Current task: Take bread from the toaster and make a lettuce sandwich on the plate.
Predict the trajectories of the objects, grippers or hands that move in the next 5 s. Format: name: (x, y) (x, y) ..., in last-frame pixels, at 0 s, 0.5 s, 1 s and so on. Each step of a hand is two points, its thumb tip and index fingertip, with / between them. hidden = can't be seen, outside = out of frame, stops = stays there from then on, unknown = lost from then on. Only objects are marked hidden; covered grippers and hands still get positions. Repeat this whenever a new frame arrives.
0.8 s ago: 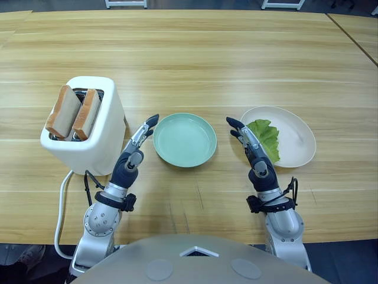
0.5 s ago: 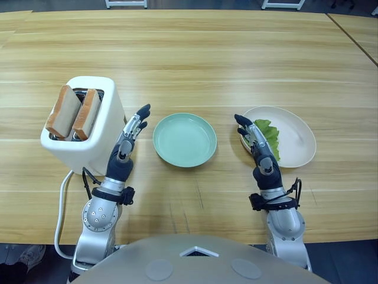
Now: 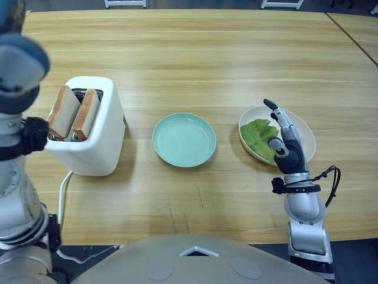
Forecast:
bread slice: (65, 115) (57, 99) (50, 84) (43, 69) (95, 100) (147, 131) (200, 163) (200, 159) stops
bread slice: (87, 117) (85, 117) (83, 117) (81, 117) (81, 117) (80, 117) (79, 117) hidden (79, 117) (79, 117) (108, 79)
green lettuce leaf: (261, 140) (264, 139) (267, 138) (270, 137) (264, 129) (258, 120) (252, 112) (200, 149) (195, 159) stops
green plate: (185, 140) (185, 140) (185, 140) (185, 140) (190, 146) (195, 152) (201, 159) stops
left robot hand: outside outside outside (39, 64)/(21, 46) (92, 92)/(79, 74) (144, 120)/(137, 103) (197, 149)/(196, 131) (159, 95)/(137, 35) (32, 78)/(0, 65) (97, 131)/(72, 108) (110, 74)/(85, 57)
right robot hand: (271, 141)/(264, 100) (270, 142)/(267, 110) (269, 143)/(270, 120) (268, 144)/(272, 130) (266, 134)/(268, 121) (263, 124)/(263, 111) (260, 114)/(258, 102) (208, 153)/(204, 141) (195, 181)/(190, 143) (204, 164)/(204, 123) (217, 162)/(221, 110)

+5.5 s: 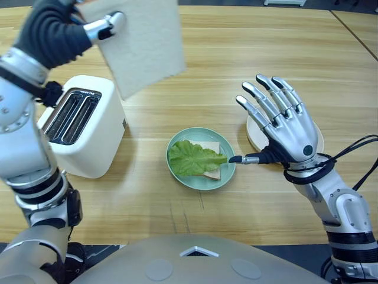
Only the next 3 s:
bread slice: (200, 159) (201, 157) (202, 156) (203, 154) (207, 147) (203, 142) (188, 122)
bread slice: (136, 40) (157, 77) (178, 113) (200, 149) (206, 142) (202, 137) (185, 118)
green lettuce leaf: (195, 159) (196, 155) (198, 152) (199, 149) (205, 142) (201, 137) (187, 118)
green plate: (201, 159) (202, 156) (203, 153) (204, 151) (209, 144) (205, 140) (189, 120)
left robot hand: (123, 17)/(97, 7) (152, 49)/(134, 31) (181, 82)/(170, 55) (210, 115)/(207, 79) (192, 133)/(189, 102) (166, 204)/(170, 188) (190, 169)/(191, 154)
right robot hand: (229, 160)/(237, 98) (224, 171)/(224, 117) (219, 182)/(211, 136) (213, 193)/(198, 156) (228, 170)/(220, 143) (238, 200)/(231, 188) (201, 157)/(200, 149)

